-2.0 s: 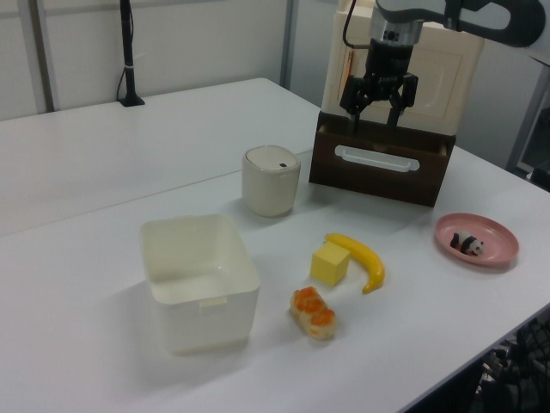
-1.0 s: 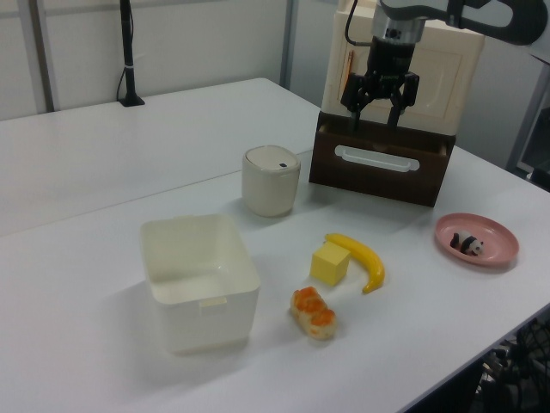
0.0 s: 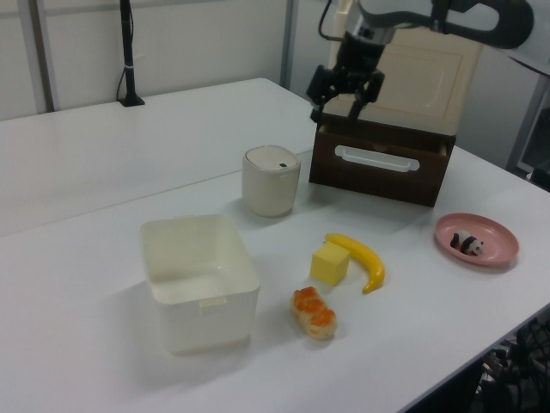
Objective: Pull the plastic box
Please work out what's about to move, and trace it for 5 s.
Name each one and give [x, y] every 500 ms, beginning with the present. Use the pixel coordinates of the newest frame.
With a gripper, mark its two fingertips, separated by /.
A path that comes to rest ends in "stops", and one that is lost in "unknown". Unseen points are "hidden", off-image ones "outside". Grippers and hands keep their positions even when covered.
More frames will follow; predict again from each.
white plastic box: [200, 282] [200, 282] [200, 282] [200, 282] [200, 282] [200, 282] [200, 282] [204, 282] [219, 280] [236, 274] [251, 267]
gripper: [352, 121]/[317, 121] [293, 143]/[268, 153] [255, 155]/[249, 175] [222, 197]/[228, 225] [209, 218]/[218, 246] [208, 232]/[218, 260] [212, 237]/[222, 265] [227, 243]/[240, 270] [248, 239]/[263, 266] [264, 232]/[279, 258] [278, 226]/[293, 251]

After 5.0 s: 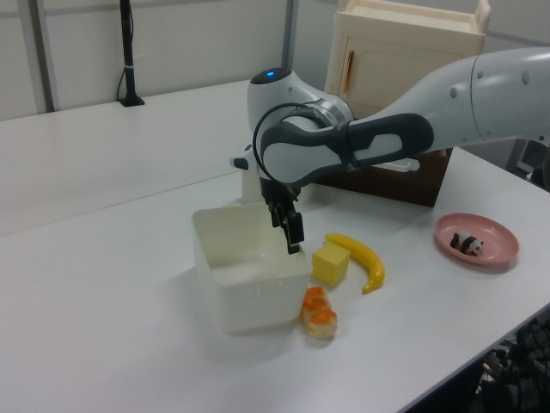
gripper: [279, 226]/[293, 251] [279, 218]/[292, 243] [273, 190]/[278, 218] [286, 174]/[279, 202] [310, 173]/[287, 195] [321, 168]/[289, 184] [346, 149]/[312, 160] [361, 141]/[325, 148] [370, 132]/[333, 136] stops

